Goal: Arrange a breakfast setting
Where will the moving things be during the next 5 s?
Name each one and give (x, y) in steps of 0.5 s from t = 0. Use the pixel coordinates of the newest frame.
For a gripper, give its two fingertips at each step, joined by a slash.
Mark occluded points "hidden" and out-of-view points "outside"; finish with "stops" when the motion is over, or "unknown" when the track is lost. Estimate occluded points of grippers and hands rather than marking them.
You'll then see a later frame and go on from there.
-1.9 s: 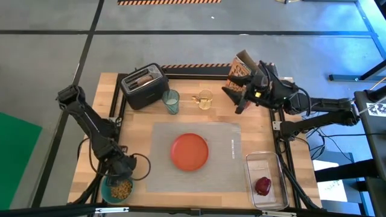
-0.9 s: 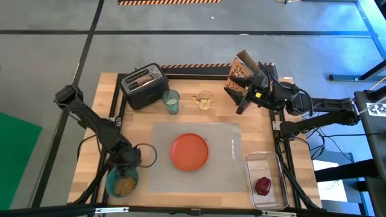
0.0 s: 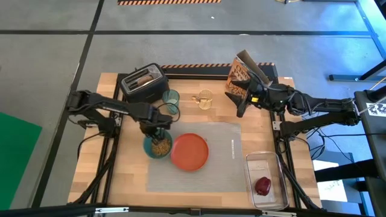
teal bowl of cereal: (157, 144) (172, 143) (173, 146) (174, 149) stops
red plate: (189, 152) (202, 154) (204, 155) (206, 156) stops
slice of toast: (145, 83) (145, 83) (145, 83) (145, 83) (145, 83) hidden hidden hidden (147, 83) (152, 80) (158, 78)
robot's left gripper: (150, 134)/(150, 134) (164, 133)/(164, 133) (167, 138)/(167, 138) (166, 139)/(168, 142) (164, 130)/(168, 135) (153, 96)/(159, 100) (141, 74)/(146, 78) (143, 75)/(146, 79) (145, 77)/(146, 79) (140, 74)/(140, 74) (151, 69)/(151, 69)
robot's right gripper: (225, 92)/(231, 82) (228, 94)/(233, 83) (235, 92)/(240, 82) (236, 92)/(242, 82) (236, 91)/(242, 82) (234, 89)/(240, 80) (231, 75)/(238, 68) (229, 72)/(237, 66) stops

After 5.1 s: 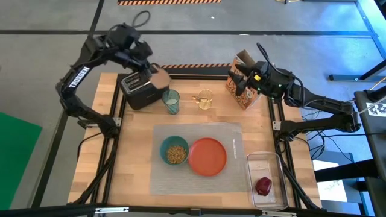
slice of toast: (159, 78) (195, 116) (207, 139) (204, 149) (204, 152) stops
robot's left gripper: (157, 72)/(157, 72) (194, 111)/(194, 111) (208, 134)/(208, 134) (206, 141)/(206, 142) (197, 113)/(198, 117) (183, 88)/(185, 92) (192, 78)/(193, 82) (195, 76)/(195, 81) (199, 83)/(199, 88) (201, 92)/(203, 97) (202, 99)/(206, 107)
robot's right gripper: (229, 71)/(235, 65) (229, 81)/(234, 75) (229, 84)/(234, 78) (229, 87)/(234, 80) (234, 82)/(240, 75) (235, 79)/(242, 74) (241, 125)/(247, 123) (254, 168)/(264, 166) (267, 188)/(268, 177) (270, 190)/(265, 177) (267, 195)/(259, 179)

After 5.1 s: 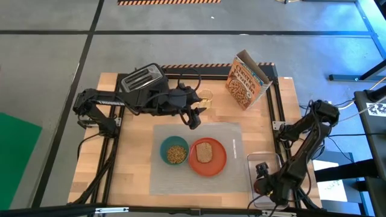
red apple: (262, 186) (262, 186) (258, 168) (247, 132) (234, 125) (233, 123) (231, 122) (229, 124) (225, 131) (222, 141) (220, 156)
robot's left gripper: (202, 100)/(206, 108) (203, 105)/(207, 112) (208, 108)/(210, 116) (227, 114)/(226, 124) (229, 115)/(228, 125) (231, 116)/(230, 125) (230, 120)/(230, 121) (230, 122)/(230, 122) (228, 125)/(228, 125) (225, 143)/(225, 143) (222, 154)/(222, 155)
robot's right gripper: (266, 196)/(257, 180) (264, 195)/(259, 182) (257, 176)/(258, 163) (238, 136)/(244, 125) (224, 129)/(231, 117) (221, 128)/(227, 115) (222, 126)/(228, 113) (221, 126)/(229, 113) (224, 148)/(228, 136) (240, 158)/(242, 147) (241, 134)/(246, 124)

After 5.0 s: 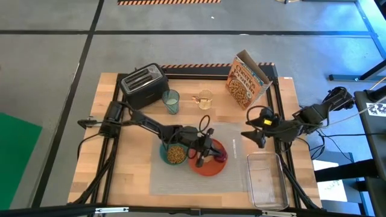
teal drinking glass: (171, 101) (171, 101) (171, 101) (171, 101) (171, 101) (171, 101) (171, 103) (171, 112) (171, 120) (171, 125) (171, 125)
robot's left gripper: (222, 154)/(222, 155) (222, 153)/(222, 154) (221, 151)/(220, 155) (213, 118)/(213, 125) (179, 89)/(182, 95) (169, 85)/(172, 90) (170, 90)/(172, 95) (170, 94)/(171, 95) (170, 106)/(170, 106) (167, 119)/(167, 119) (170, 117)/(170, 119)
robot's right gripper: (241, 134)/(246, 124) (240, 135)/(245, 126) (238, 132)/(242, 123) (228, 125)/(234, 118) (205, 112)/(214, 105) (203, 99)/(214, 93) stops

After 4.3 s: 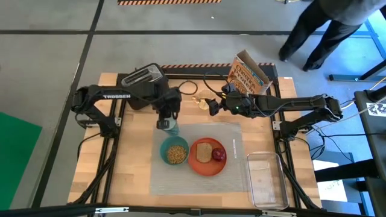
yellow drinking glass: (205, 99) (205, 99) (205, 99) (205, 99) hidden hidden hidden (209, 108) stops
gold spoon: (200, 99) (200, 99) (200, 99) (200, 99) hidden (200, 99) (203, 101) (210, 110) (228, 142) (235, 154) (232, 156)
robot's left gripper: (170, 116)/(170, 116) (170, 118)/(170, 119) (170, 112)/(170, 116) (168, 95)/(169, 100) (162, 83)/(163, 88) (162, 83)/(164, 88) (164, 82)/(165, 87) (164, 81)/(166, 86) (166, 82)/(168, 87) (173, 84)/(175, 88) (174, 89)/(176, 93)
robot's right gripper: (205, 99)/(216, 93) (205, 99)/(216, 93) (199, 105)/(208, 97) (190, 108)/(197, 96) (192, 106)/(198, 94) (194, 99)/(197, 93) (196, 94)/(197, 93) (202, 82)/(202, 82) (220, 118)/(220, 118) (231, 134)/(231, 134) (230, 138)/(230, 138)

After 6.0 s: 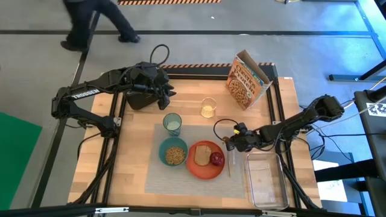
robot's left gripper: (174, 88)/(176, 93) (170, 81)/(172, 86) (166, 73)/(166, 75) (152, 89)/(152, 89) (149, 108)/(149, 108) (143, 111)/(143, 111) (149, 113)/(149, 113) (151, 119)/(151, 119) (153, 121)/(153, 121) (152, 127)/(152, 127) (153, 126)/(153, 126)
robot's right gripper: (226, 141)/(228, 140) (225, 127)/(229, 124) (233, 95)/(233, 94) (253, 95)/(253, 95) (249, 109)/(249, 109) (254, 111)/(254, 111) (249, 112)/(249, 112) (242, 120)/(242, 120) (240, 124)/(240, 124) stops

